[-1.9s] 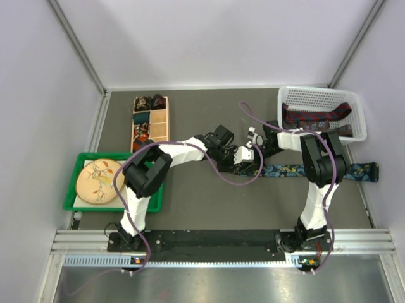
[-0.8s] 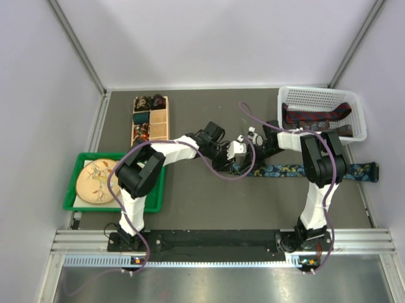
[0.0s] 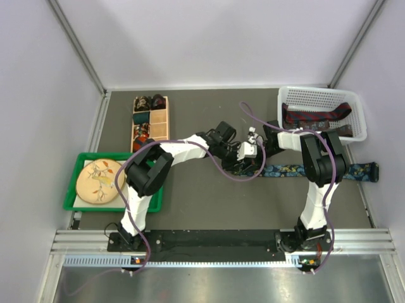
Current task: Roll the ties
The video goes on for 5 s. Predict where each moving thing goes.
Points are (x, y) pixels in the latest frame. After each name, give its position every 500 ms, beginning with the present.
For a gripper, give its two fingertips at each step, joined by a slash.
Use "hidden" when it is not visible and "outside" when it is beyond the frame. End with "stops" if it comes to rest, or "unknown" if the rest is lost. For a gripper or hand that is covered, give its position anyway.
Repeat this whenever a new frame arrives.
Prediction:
robot's left gripper: (240, 166)/(240, 172) (237, 169)/(237, 173) (237, 169)/(237, 173) (237, 169)/(236, 173) (235, 162)/(235, 176) (232, 159)/(233, 175) (245, 160)/(245, 176) (241, 169)/(241, 175) (237, 171)/(237, 176) stops
robot's right gripper: (241, 172)/(241, 172) (242, 172)/(242, 172) (244, 167)/(246, 168) (239, 168)/(241, 169) (244, 170)/(244, 170) (247, 171)/(247, 171) (247, 172)/(247, 172) (243, 172)/(243, 172) (242, 172)/(242, 172) (255, 164)/(256, 164) (259, 170)/(262, 170)

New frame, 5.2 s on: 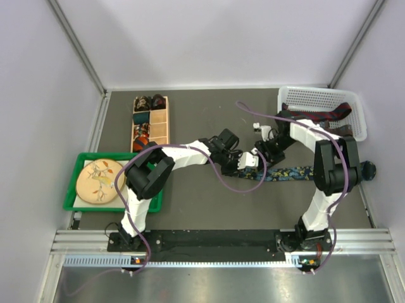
blue floral tie: (309, 174) (309, 174) (309, 173) (309, 172) (308, 171) (305, 171) (302, 170) (302, 170) (301, 170) (299, 170) (297, 170)
robot's left gripper: (237, 171)/(237, 176) (236, 171)/(236, 175) (236, 170)/(235, 175) (235, 170)/(235, 174) (235, 169)/(234, 174) (234, 169)/(234, 174) (230, 168)/(229, 172) stops
robot's right gripper: (260, 171)/(267, 168) (277, 172)/(285, 159) (276, 188)/(276, 170) (272, 177)/(271, 170) (272, 174)/(272, 174) (282, 177)/(285, 160) (271, 138)/(285, 134) (265, 132)/(273, 138) (240, 163)/(241, 164) (234, 167)/(236, 168) (231, 167)/(233, 169)

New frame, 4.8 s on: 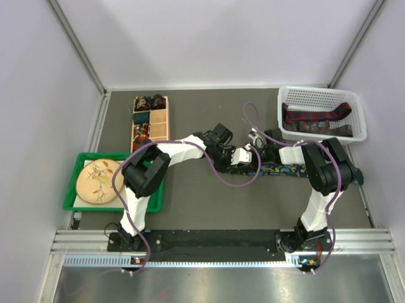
robot's left gripper: (229, 168)/(229, 172) (229, 168)/(228, 172) (219, 158)/(220, 171) (217, 162)/(217, 174) (223, 164)/(222, 173) (227, 166)/(226, 172) (229, 163)/(228, 174) (228, 166)/(228, 171) (234, 166)/(233, 172) stops
robot's right gripper: (232, 168)/(234, 169) (232, 168)/(232, 168) (233, 168)/(233, 168) (234, 168)/(234, 168) (234, 168)/(234, 168) (234, 169)/(234, 169) (234, 169)/(234, 169) (234, 169)/(234, 169) (234, 169)/(234, 169) (237, 170)/(237, 170) (239, 170)/(242, 172)

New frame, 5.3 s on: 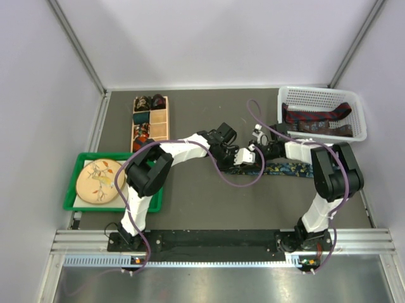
robot's left gripper: (231, 168)/(231, 172) (231, 168)/(231, 172) (231, 168)/(231, 172) (231, 168)/(231, 172) (231, 168)/(231, 172) (224, 157)/(225, 175) (222, 145)/(225, 164) (233, 158)/(234, 176) (240, 162)/(240, 175) (238, 166)/(237, 175) (225, 162)/(225, 175)

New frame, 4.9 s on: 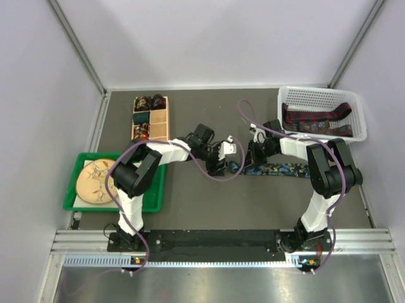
robot's left gripper: (226, 162)/(226, 175) (233, 159)/(236, 171) (236, 164)/(237, 171) (242, 164)/(242, 169) (244, 164)/(244, 170) (242, 167)/(242, 172) (241, 168)/(241, 173) (241, 168)/(241, 173) (241, 168)/(241, 173) (233, 161)/(234, 175) (239, 162)/(241, 175)

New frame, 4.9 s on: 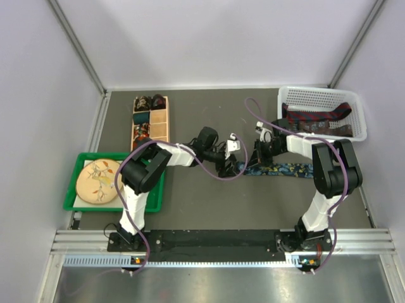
robot's left gripper: (237, 162)/(238, 176) (246, 163)/(246, 175) (249, 166)/(249, 172) (238, 166)/(238, 172) (236, 167)/(236, 173) (236, 168)/(236, 173) (234, 163)/(235, 176) (239, 160)/(241, 175) (249, 168)/(249, 173) (240, 168)/(240, 174) (238, 169)/(238, 174)
robot's right gripper: (249, 167)/(249, 167) (253, 168)/(253, 168) (253, 168)/(253, 168) (244, 168)/(247, 168) (244, 167)/(248, 169) (240, 167)/(241, 167) (247, 169)/(247, 169) (252, 170)/(252, 170) (252, 170)/(252, 170) (249, 168)/(252, 169) (242, 166)/(246, 168)

